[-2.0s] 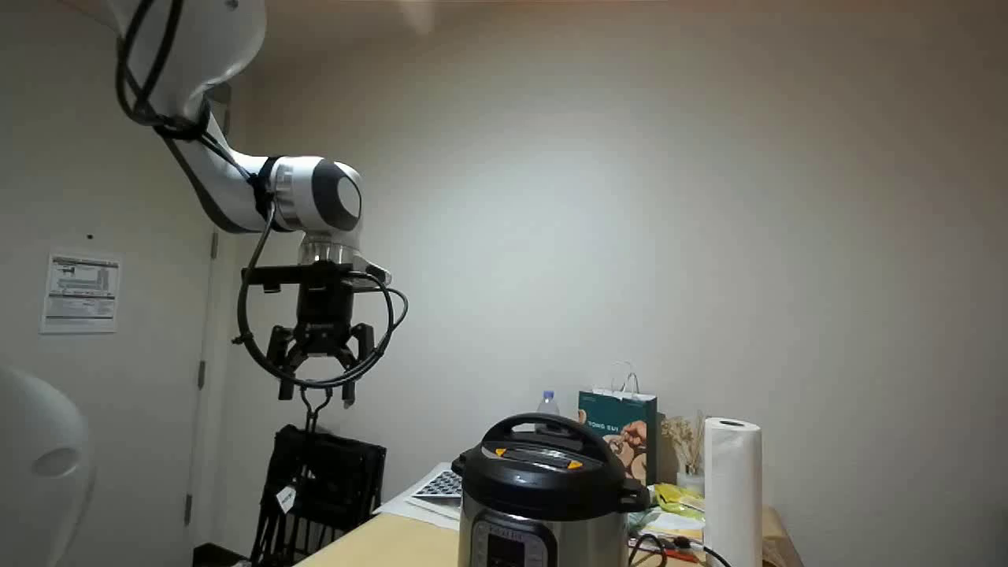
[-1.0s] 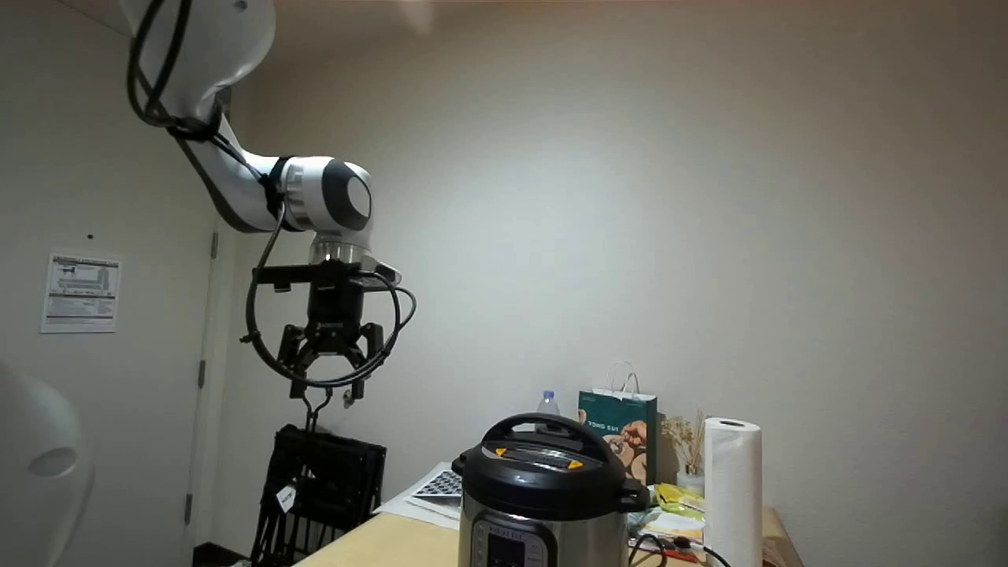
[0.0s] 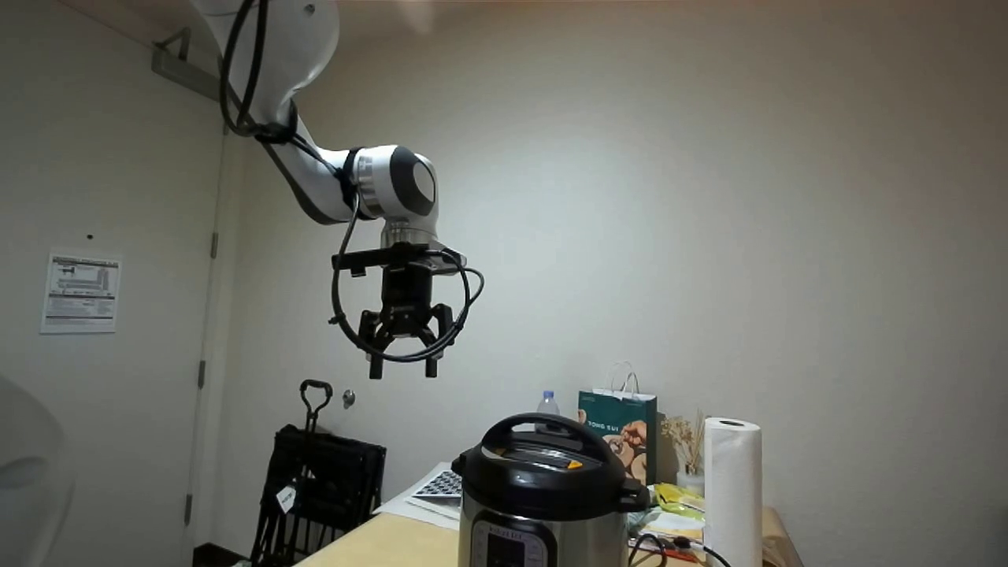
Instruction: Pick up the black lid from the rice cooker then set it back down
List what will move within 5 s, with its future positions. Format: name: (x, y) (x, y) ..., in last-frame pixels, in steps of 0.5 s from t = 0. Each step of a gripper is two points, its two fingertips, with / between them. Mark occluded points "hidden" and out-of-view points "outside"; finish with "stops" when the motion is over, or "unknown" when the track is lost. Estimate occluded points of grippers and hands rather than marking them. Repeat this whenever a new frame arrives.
gripper: (430, 378)/(380, 380) (466, 375)/(418, 377) (497, 383)/(451, 383) (493, 387)/(452, 385) (499, 396)/(474, 391) (498, 396)/(475, 391) (512, 411)/(497, 404) (540, 410)/(530, 401) (538, 412)/(534, 404) (536, 425)/(544, 419) (535, 429)/(543, 423)

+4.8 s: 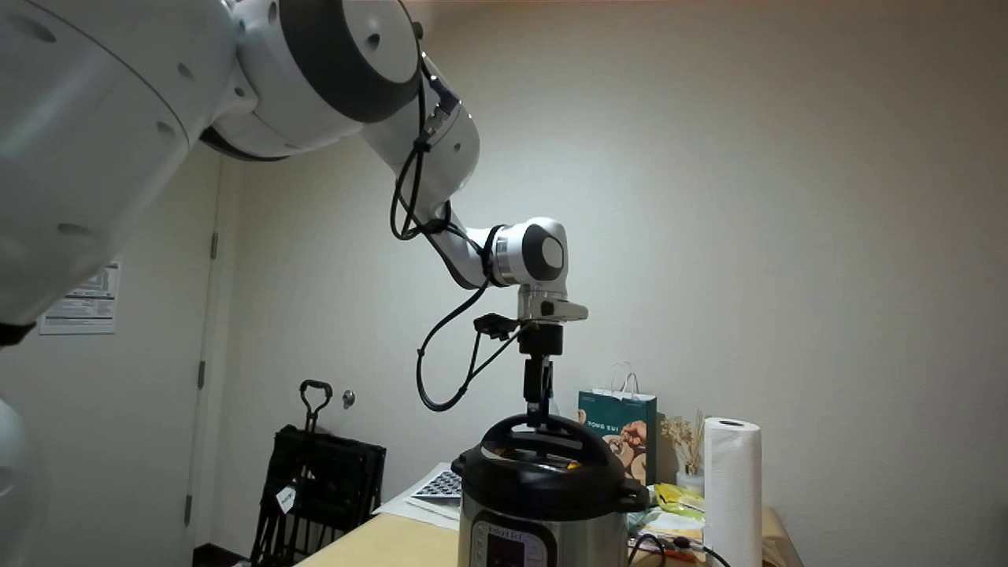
gripper: (535, 427)/(543, 421) (539, 435)/(546, 430) (544, 434)/(548, 430) (548, 435)/(547, 431) (549, 435)/(545, 431) (550, 435)/(546, 431) (559, 436)/(550, 434) (574, 448)/(572, 447) (572, 445)/(570, 445) (566, 437)/(564, 437) (563, 436)/(560, 435)

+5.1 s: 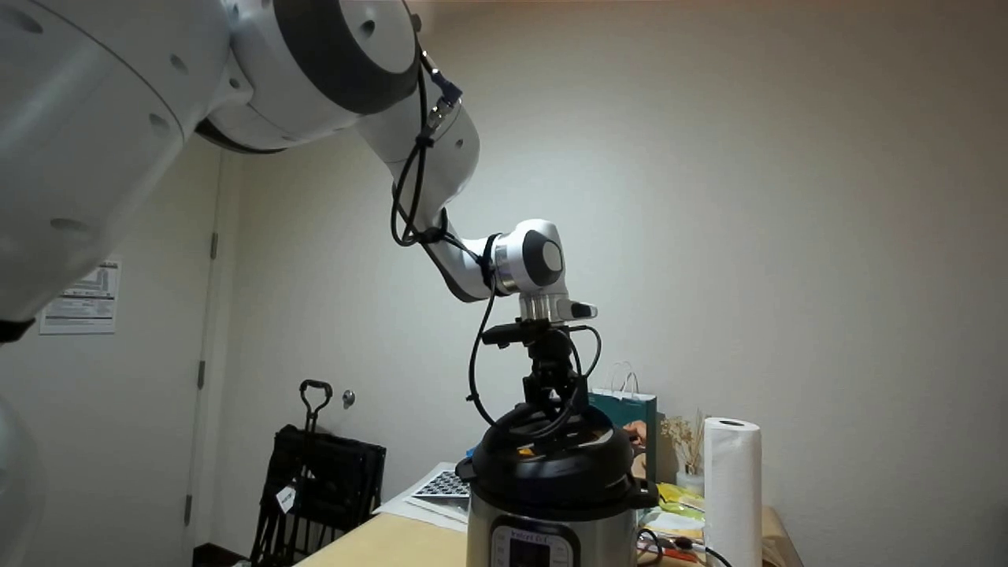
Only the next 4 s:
black cooker lid: (553, 455) (557, 423) (542, 444) (536, 453) (544, 452) (553, 450) (555, 452) (551, 457) (548, 460)
gripper: (561, 433)/(559, 433) (552, 397)/(550, 397) (547, 419)/(544, 419) (545, 429)/(543, 429) (556, 425)/(553, 425) (571, 419)/(568, 419) (562, 435)/(560, 434) (561, 437)/(557, 436) (569, 419)/(549, 416)

